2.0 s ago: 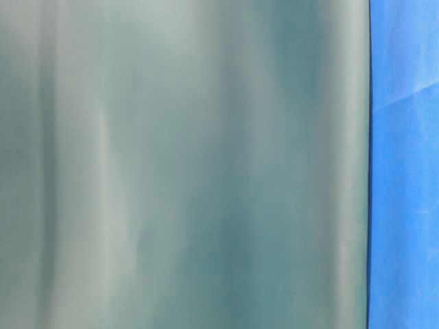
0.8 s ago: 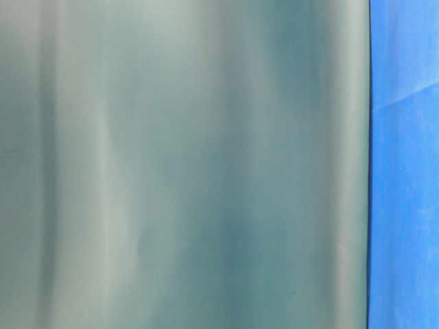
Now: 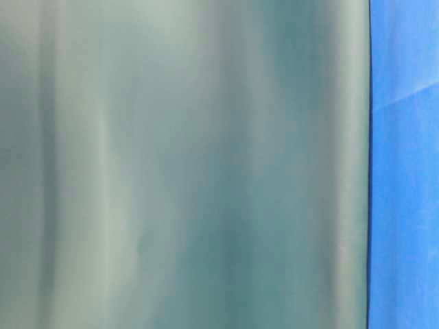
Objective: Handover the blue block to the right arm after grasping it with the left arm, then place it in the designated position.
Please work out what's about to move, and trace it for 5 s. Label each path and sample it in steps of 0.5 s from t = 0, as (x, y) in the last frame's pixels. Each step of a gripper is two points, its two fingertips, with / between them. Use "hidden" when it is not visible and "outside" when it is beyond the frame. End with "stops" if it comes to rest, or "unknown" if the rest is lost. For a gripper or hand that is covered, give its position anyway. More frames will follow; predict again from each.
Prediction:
left gripper: outside (125, 308)/(147, 285) (123, 163)/(145, 164) (142, 100)/(161, 113) (194, 108)/(208, 122) (244, 131)/(250, 141) (248, 132)/(253, 143) (248, 132)/(252, 143) (248, 130)/(252, 141) (276, 125)/(279, 134) (294, 122)/(296, 130)

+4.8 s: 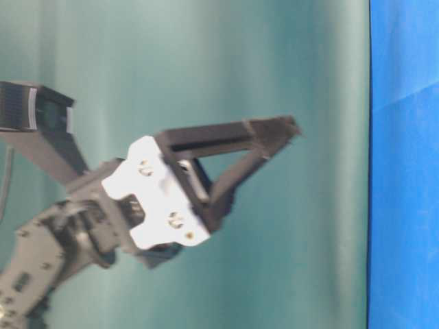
blue block: hidden hidden hidden hidden hidden hidden hidden (267, 156) (209, 160) (209, 160) (203, 156)
left gripper: (294, 122)/(296, 130) outside outside outside outside outside outside (287, 143)/(281, 151) (227, 146)/(224, 154) (226, 146)/(224, 154) (219, 141)/(217, 150)

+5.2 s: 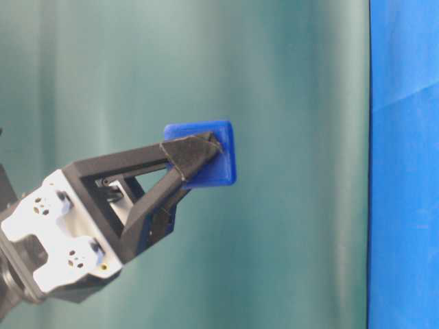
blue block: (200, 154) (158, 171) (129, 217) stops
left gripper: (216, 138)/(214, 148) (167, 153)/(174, 168) (124, 199)/(146, 202) (122, 200)/(145, 202) stops

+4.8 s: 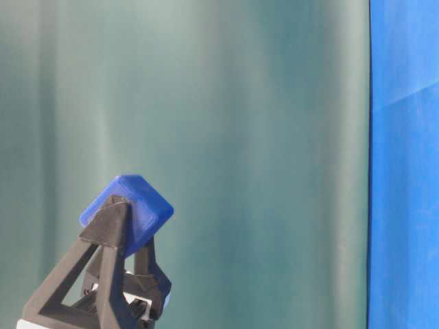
blue block: (126, 215) (126, 215) (126, 215) (125, 215) (125, 215) (127, 215) (129, 215) (132, 197) (138, 118) (138, 97) (139, 75)
left gripper: (121, 197)/(143, 200) (121, 197)/(143, 200) (121, 197)/(143, 200) (119, 197)/(143, 200) (121, 197)/(143, 200) (124, 197)/(146, 200) (118, 197)/(147, 197) (110, 202)/(146, 195) (105, 218)/(141, 205) (107, 223)/(142, 209) (109, 229)/(143, 213)
right gripper: outside (83, 70)/(169, 46) (92, 175)/(179, 147) (76, 238)/(166, 215) (77, 240)/(170, 220) (88, 236)/(175, 218) (92, 234)/(178, 217) (98, 218)/(180, 199) (118, 149)/(180, 122) (131, 117)/(159, 100) (144, 86)/(138, 78)

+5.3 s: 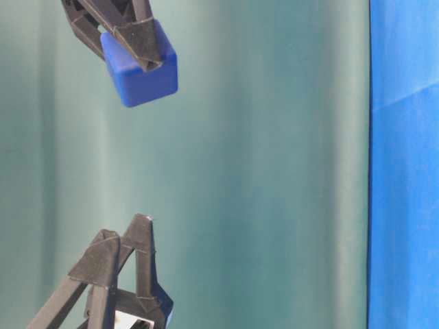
blue block: (139, 62) (140, 62) (142, 61) (182, 42) (205, 29) (224, 34) (249, 49) hidden hidden hidden hidden
left gripper: (110, 232)/(144, 216) (110, 232)/(144, 216) (110, 232)/(144, 216) (109, 231)/(143, 215) (107, 230)/(141, 214) (106, 230)/(141, 214) (106, 230)/(141, 214) (106, 227)/(141, 212) stops
right gripper: (152, 67)/(126, 65) (153, 67)/(127, 65) (155, 66)/(129, 64) (202, 40)/(170, 51) (228, 23)/(192, 41) (249, 28)/(211, 47) (275, 44)/(236, 62) outside outside outside outside

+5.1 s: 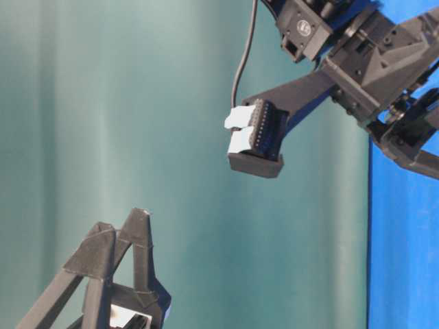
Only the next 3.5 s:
right gripper: outside outside (438, 137)/(402, 155) (303, 84)/(283, 104) (187, 25)/(190, 51) (137, 33)/(143, 60) (145, 37)/(149, 60) (148, 37)/(152, 61)

